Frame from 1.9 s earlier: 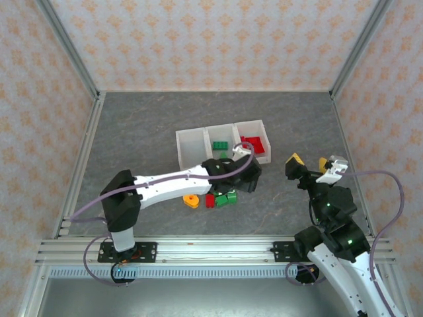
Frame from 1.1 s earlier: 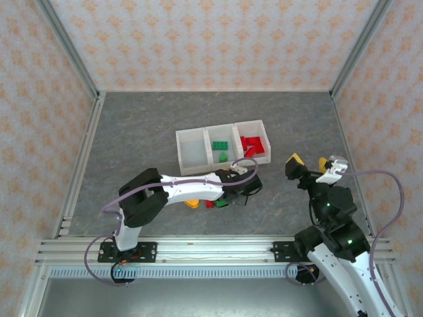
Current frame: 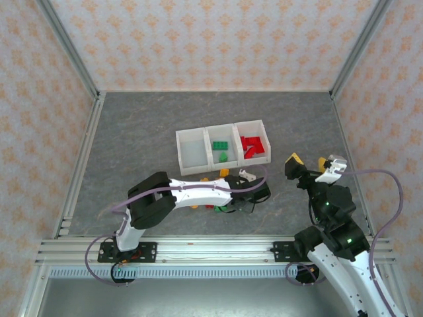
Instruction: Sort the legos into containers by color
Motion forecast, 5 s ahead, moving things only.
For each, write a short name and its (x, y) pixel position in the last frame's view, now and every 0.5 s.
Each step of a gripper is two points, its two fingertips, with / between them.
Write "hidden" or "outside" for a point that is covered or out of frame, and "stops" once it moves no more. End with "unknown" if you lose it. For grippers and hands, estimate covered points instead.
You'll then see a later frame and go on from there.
robot's left gripper: (234, 198)/(248, 203) (234, 200)/(246, 204) (235, 202)/(246, 206) (238, 202)/(245, 204) (237, 151)/(243, 152) (220, 130)/(226, 131) (217, 141)/(231, 143) (217, 141)/(240, 145) (211, 172)/(234, 176) (216, 184)/(233, 188) (221, 187)/(236, 190)

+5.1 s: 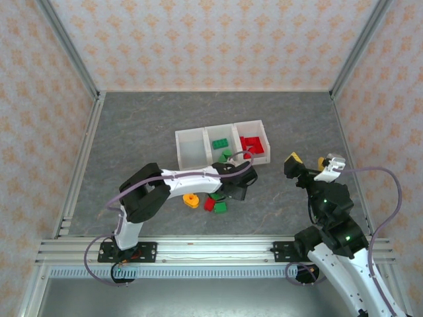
robot's left gripper: (223, 188)/(239, 192) (226, 192)/(245, 198) (229, 193)/(242, 197) (234, 183)/(247, 188) (217, 139)/(231, 141) (216, 129)/(230, 131) (208, 127)/(228, 129) (206, 131)/(232, 134) (210, 193)/(234, 198) (212, 213)/(234, 215) (213, 213)/(235, 214)

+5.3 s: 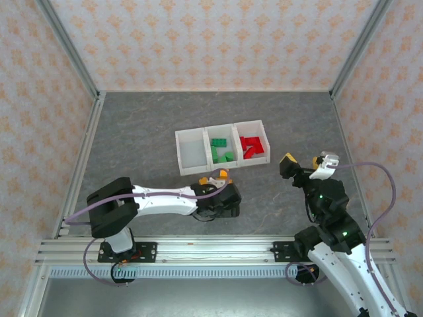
robot's left gripper: (214, 209)/(234, 208) (220, 207)/(232, 207) (224, 200)/(233, 200) (214, 159)/(223, 158) (214, 143)/(223, 142) (216, 135)/(230, 135) (206, 137)/(230, 139) (221, 158)/(243, 165) (221, 167)/(237, 173) (223, 167)/(236, 171) (221, 169)/(233, 173)

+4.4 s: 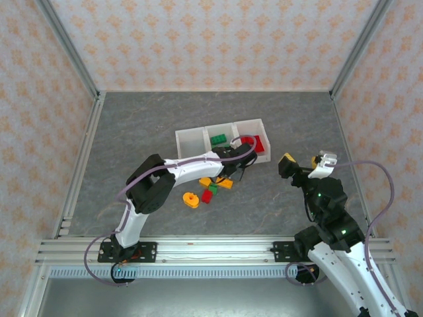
robot's left gripper: (223, 167)/(236, 171) (221, 168)/(234, 172) (219, 174)/(230, 178) (225, 173)/(231, 175) (224, 158)/(231, 160) (182, 135)/(190, 134) (189, 145)/(195, 144) (188, 143)/(199, 142) (184, 146)/(203, 145) (192, 158)/(215, 159) (222, 168)/(243, 176)

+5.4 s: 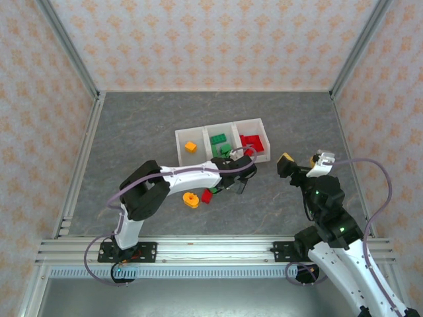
robot's left gripper: (218, 174)/(237, 182) (215, 176)/(232, 182) (216, 177)/(230, 182) (217, 178)/(230, 182) (215, 178)/(231, 182) (215, 176)/(228, 179) (197, 148)/(211, 149) (184, 142)/(197, 142) (180, 149)/(200, 148) (189, 166)/(211, 168) (191, 190)/(210, 194)
robot's right gripper: (285, 154)/(310, 158) (285, 154)/(310, 158) (285, 154)/(309, 158) (285, 154)/(309, 158) (284, 154)/(309, 158) (284, 154)/(309, 158) (284, 154)/(309, 158) (284, 154)/(309, 158) (267, 158)/(290, 158) (249, 171)/(270, 168) (242, 180)/(262, 177)

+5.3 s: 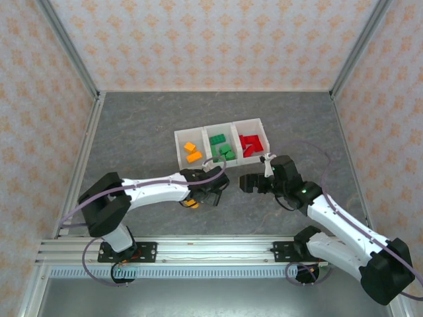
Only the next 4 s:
robot's left gripper: (197, 189)/(214, 196) (204, 189)/(215, 195) (207, 194)/(214, 198) (203, 185)/(209, 187) (202, 182)/(208, 184) (211, 192)/(217, 194) (210, 193)/(222, 196) (209, 195)/(219, 198) (212, 197)/(218, 200)
robot's right gripper: (242, 180)/(262, 177) (244, 177)/(264, 175) (244, 177)/(265, 175) (247, 173)/(268, 172) stops

